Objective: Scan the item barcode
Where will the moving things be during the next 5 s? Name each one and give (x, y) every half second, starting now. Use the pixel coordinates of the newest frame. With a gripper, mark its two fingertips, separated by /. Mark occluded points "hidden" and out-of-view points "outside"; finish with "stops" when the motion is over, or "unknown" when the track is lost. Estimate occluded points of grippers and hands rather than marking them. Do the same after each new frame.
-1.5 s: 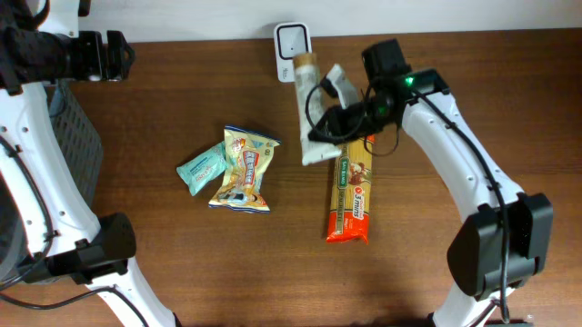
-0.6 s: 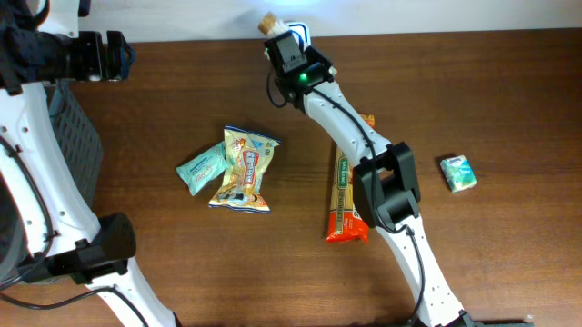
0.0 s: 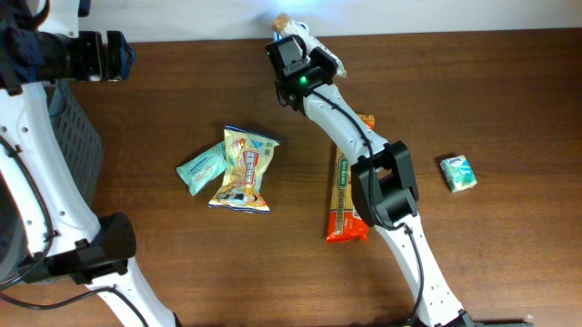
white tube with gold cap: (310, 45) (365, 93) (421, 140) (451, 166) (455, 169) stops
orange spaghetti packet: (351, 178) (351, 178) (351, 178) (351, 178) (350, 177) (369, 178) (374, 179) (358, 179) stops
small green tissue pack: (458, 173) (461, 175) (464, 178) (474, 184) hidden hidden (476, 186) stops
right gripper: (323, 51)/(316, 59) (372, 102)/(370, 105) (421, 154)/(424, 151) (404, 151)/(423, 155) (363, 168)/(380, 173) (361, 173)/(380, 172) (344, 174)/(369, 167) (330, 172)/(356, 168) (345, 177)/(367, 174) (318, 195)/(348, 183) (340, 192)/(367, 186)

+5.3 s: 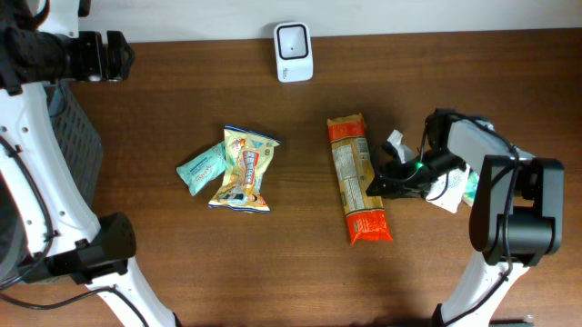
orange spaghetti packet: (358, 179) (360, 175) (342, 166) (337, 167) (337, 167) (331, 158) (301, 112) (300, 91) (330, 52) (322, 44) (323, 44)
right gripper: (367, 192)/(382, 195) (368, 188)/(382, 191) (333, 193)/(358, 184) (329, 193)/(356, 184) (330, 183)/(355, 176) (330, 190)/(354, 185) (299, 152)/(313, 154) (297, 130)/(306, 135) (333, 84)/(343, 93) (345, 55)/(335, 68) (348, 54)/(338, 67)

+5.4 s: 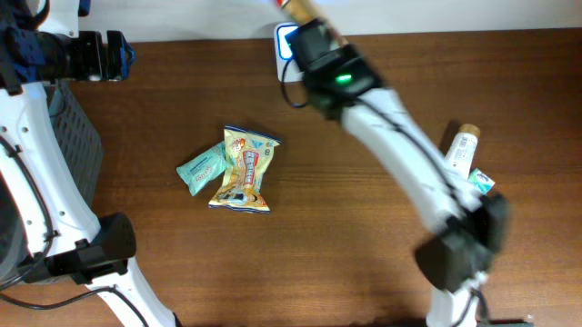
orange spaghetti packet: (316, 32) (435, 132) (440, 143) (444, 152) stops
yellow snack bag: (245, 170) (245, 170) (245, 170) (245, 170) (246, 169) (253, 166) (271, 162) (291, 158) (307, 153) (320, 146) (329, 153)
right gripper: (338, 44)/(327, 55) (414, 156)/(436, 163) (386, 134)/(414, 143) (322, 132)/(346, 141) (230, 193)/(250, 196) (256, 189)/(275, 191) (256, 182)/(274, 185) (255, 175)/(272, 178) (265, 167)/(281, 168) (290, 156)/(306, 151) (302, 157)/(320, 148)

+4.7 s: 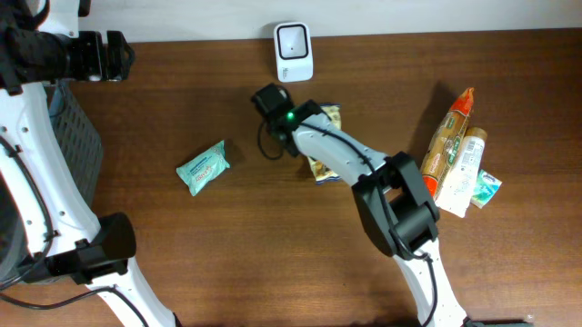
yellow snack bag: (324, 144) (331, 159) (301, 179) (284, 191) (296, 186) (308, 181) (305, 172) (306, 167) (282, 181) (270, 191) (281, 189)
right gripper: (298, 153)/(314, 145) (303, 161)/(323, 153) (276, 172)/(290, 170) (259, 177)/(270, 178) (266, 171)/(279, 169) (273, 165)/(289, 160) (273, 202)/(292, 166) (280, 217)/(294, 170) (274, 203)/(285, 183) (283, 184)/(296, 186) (280, 204)/(294, 202)

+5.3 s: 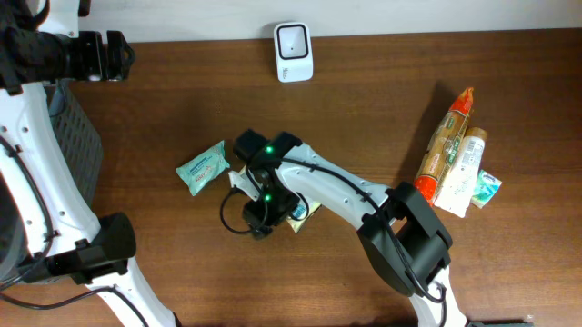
yellow snack bag: (281, 189) (271, 189) (273, 187) (274, 186) (272, 190) (268, 193) (290, 151) (287, 173) (276, 192) (277, 163) (298, 93)
right gripper: (256, 237)/(271, 230) (286, 201)/(306, 193) (299, 181)/(313, 179) (294, 159)/(310, 161) (276, 178)/(296, 177) (280, 168)/(294, 171) (301, 128)/(312, 134) (299, 163)/(311, 169) (298, 183)/(308, 191) (301, 155)/(312, 160) (330, 94)/(338, 102)

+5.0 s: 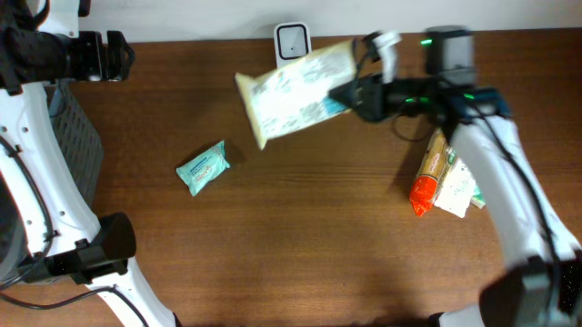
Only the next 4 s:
yellow snack bag: (298, 93) (302, 72) (306, 51) (310, 30) (316, 11) (313, 16) (372, 39) (485, 128) (477, 152)
right gripper: (330, 94)/(338, 102) (327, 72)/(331, 80) (324, 50)/(323, 58) (321, 28)/(316, 36) (327, 7)/(321, 18) (326, 12)/(319, 23) (387, 57)/(393, 64) (509, 128)/(519, 140) (502, 118)/(531, 144)

